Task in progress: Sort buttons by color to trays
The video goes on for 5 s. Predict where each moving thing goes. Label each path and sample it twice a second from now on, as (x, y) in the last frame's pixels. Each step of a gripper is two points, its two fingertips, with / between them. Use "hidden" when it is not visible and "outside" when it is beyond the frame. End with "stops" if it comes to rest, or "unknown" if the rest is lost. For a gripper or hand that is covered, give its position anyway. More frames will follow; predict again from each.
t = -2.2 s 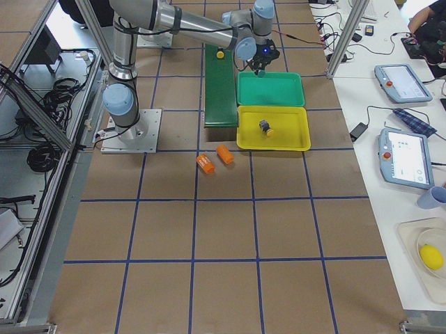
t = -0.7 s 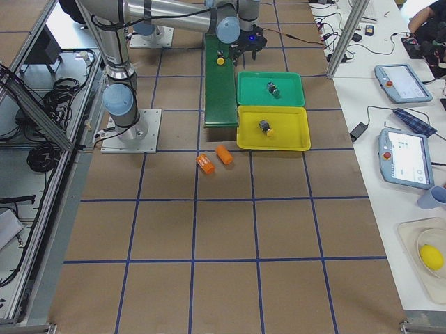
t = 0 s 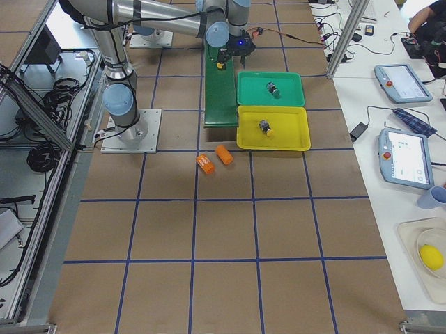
yellow push button: (220, 63) (220, 66) (221, 68) (221, 70) (224, 71) (226, 73) (231, 77) (247, 94) (262, 111) (272, 122) (272, 122)
robot's left gripper: (220, 14)/(235, 16) outside outside outside outside outside outside outside outside/(237, 4) outside/(236, 0) outside/(233, 0)
robot's right gripper: (241, 64)/(224, 69) (234, 67)/(218, 71) (231, 67)/(215, 71) (232, 70)/(217, 73) (229, 73)/(214, 76) (229, 75)/(219, 78) (234, 75)/(229, 77) (259, 86)/(254, 89) (274, 114)/(269, 118) (279, 107)/(267, 117) (265, 84)/(250, 94)

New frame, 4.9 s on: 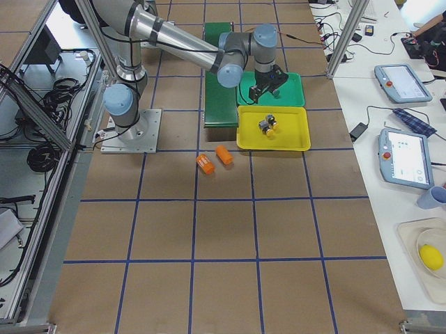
green push button: hidden hidden (218, 59) (218, 62) (218, 64) (218, 67) (219, 69) (219, 71) (219, 73) (219, 75) (219, 77)
robot's right gripper: (271, 92)/(257, 102) (249, 70)/(232, 78) (236, 66)/(219, 72) (235, 68)/(218, 73) (232, 73)/(214, 76) (232, 75)/(215, 78) (230, 73)/(213, 77) (227, 74)/(211, 78) (226, 76)/(210, 80) stops

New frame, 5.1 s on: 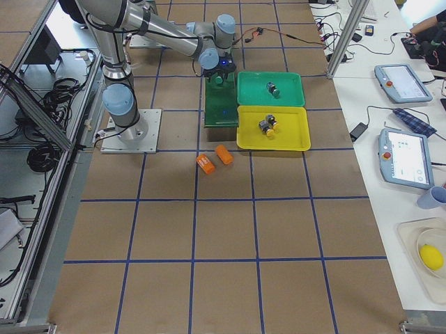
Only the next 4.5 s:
green push button: (219, 78) (221, 78) (238, 77) (258, 78) (261, 92) stops
robot's right gripper: (225, 79)/(209, 82) (223, 81)/(216, 83) (238, 76)/(231, 79) (266, 79)/(259, 82) (272, 82)/(259, 88) (264, 68)/(249, 76) (238, 46)/(226, 57) (220, 41)/(215, 54) (218, 43)/(217, 56) (219, 45)/(219, 58)

